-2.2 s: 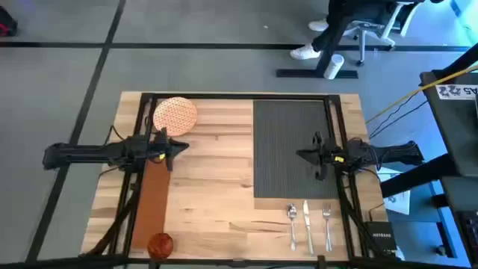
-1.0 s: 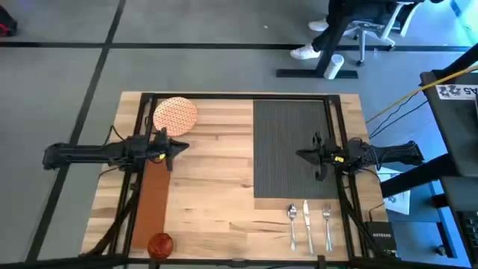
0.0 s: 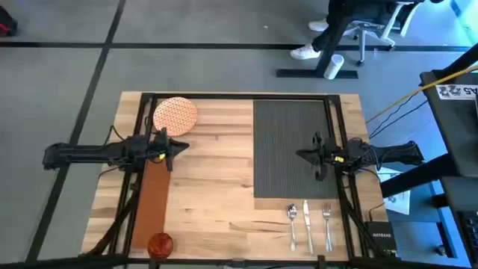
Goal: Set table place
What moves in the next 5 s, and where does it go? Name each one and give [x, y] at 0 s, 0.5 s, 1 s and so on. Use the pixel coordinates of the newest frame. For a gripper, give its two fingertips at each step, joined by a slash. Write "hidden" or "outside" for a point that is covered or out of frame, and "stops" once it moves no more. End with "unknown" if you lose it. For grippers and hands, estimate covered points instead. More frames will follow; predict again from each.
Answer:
rust-orange cloth napkin: [152, 196] [152, 196] [152, 196] [152, 196] [152, 196] [152, 196] [152, 196] [152, 196] [153, 195] [155, 195] [163, 192]
left gripper: [189, 145]/[189, 146] [189, 145]/[189, 146] [189, 145]/[189, 146] [189, 143]/[189, 144] [188, 138]/[188, 140] [187, 137]/[187, 139] [183, 142]/[181, 147] [173, 149]/[169, 155] [170, 153]/[166, 158] [172, 155]/[170, 158] [178, 156]/[176, 159]

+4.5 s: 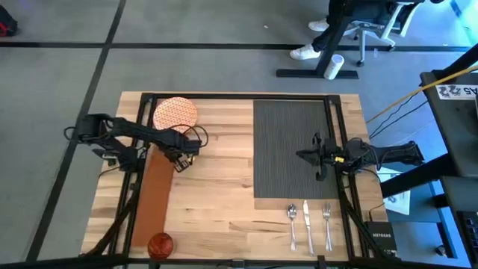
rust-orange cloth napkin: [155, 195] [163, 192] [171, 189] [184, 181] [200, 167] [202, 161] [202, 161] [202, 161] [206, 162] [213, 162] [222, 159]
left gripper: [172, 155]/[170, 158] [178, 156]/[176, 159] [185, 158]/[183, 160] [197, 154]/[196, 156] [208, 143]/[207, 145] [193, 142]/[192, 144] [174, 160]/[173, 162] [174, 178]/[173, 180] [182, 185]/[181, 188] [194, 188]/[193, 191] [212, 187]/[210, 189]

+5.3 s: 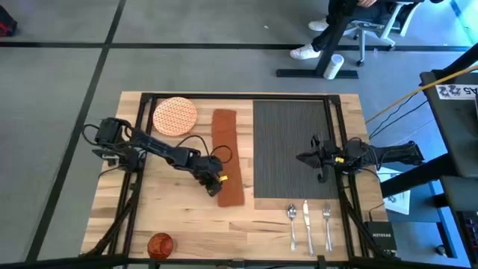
left gripper: [222, 185]/[220, 187] [227, 182]/[226, 184] [225, 164]/[224, 167] [222, 145]/[222, 149] [222, 132]/[222, 137] [222, 119]/[223, 125] [223, 113]/[224, 118] [223, 113]/[224, 116] [223, 114]/[224, 117] [223, 115]/[224, 118] [223, 119]/[224, 122]
right gripper: [296, 156]/[296, 158] [297, 158]/[297, 160] [285, 164]/[285, 166] [271, 172]/[271, 175] [261, 180]/[262, 184] [251, 188]/[252, 194] [246, 195]/[249, 203] [245, 198]/[248, 207] [242, 195]/[245, 204] [240, 192]/[242, 201] [240, 190]/[242, 199]

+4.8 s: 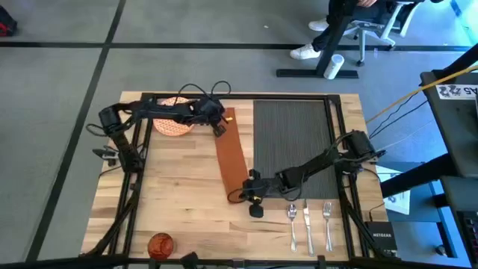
rust-orange cloth napkin: [232, 155] [232, 155] [232, 155] [232, 155] [232, 157] [232, 158] [231, 158] [231, 158] [231, 164] [231, 172] [231, 170]
left gripper: [223, 116]/[224, 119] [223, 123]/[224, 126] [223, 129]/[223, 132] [223, 129]/[223, 132] [223, 129]/[223, 132] [223, 129]/[223, 132] [222, 130]/[222, 132] [220, 132]/[220, 135] [221, 139]/[221, 141] [222, 144]/[222, 146] [222, 146]/[222, 149]
right gripper: [238, 190]/[240, 199] [243, 191]/[245, 200] [246, 191]/[249, 201] [245, 191]/[248, 201] [245, 195]/[247, 201] [244, 197]/[246, 200] [242, 196]/[243, 199] [241, 196]/[243, 199] [242, 200]/[243, 203] [243, 205]/[245, 208] [240, 199]/[242, 202]

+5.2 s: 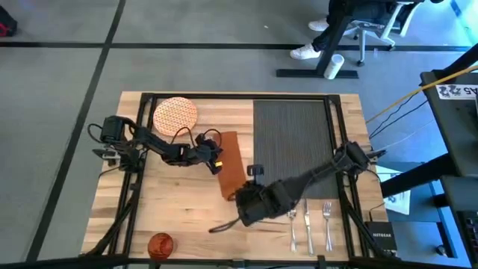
rust-orange cloth napkin: [231, 167] [228, 161] [229, 159] [229, 157] stops
left gripper: [223, 149]/[223, 151] [226, 148]/[226, 150] [210, 133]/[210, 135] [203, 124]/[203, 126] [203, 123]/[203, 124] [203, 123]/[203, 124] [203, 124]/[203, 125] [203, 125]/[203, 126] [208, 121]/[208, 123] [217, 123]/[217, 126] [222, 129]/[222, 131]
right gripper: [237, 193]/[238, 196] [229, 173]/[230, 176] [226, 156]/[226, 159] [224, 142]/[224, 145] [224, 136]/[224, 141] [225, 135]/[225, 142] [227, 143]/[228, 151] [231, 155]/[232, 161] [232, 164]/[233, 170] [232, 167]/[233, 171] [232, 171]/[232, 174]

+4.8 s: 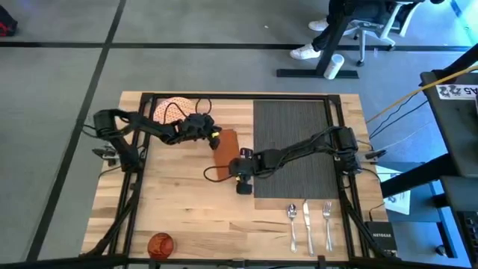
right gripper: [232, 169]/[232, 172] [232, 174]/[232, 177] [231, 176]/[232, 179] [231, 176]/[232, 179] [231, 176]/[232, 179] [231, 177]/[232, 180] [231, 177]/[232, 180] [223, 172]/[224, 175] [225, 175]/[226, 178] [224, 177]/[225, 180] [236, 172]/[237, 175]

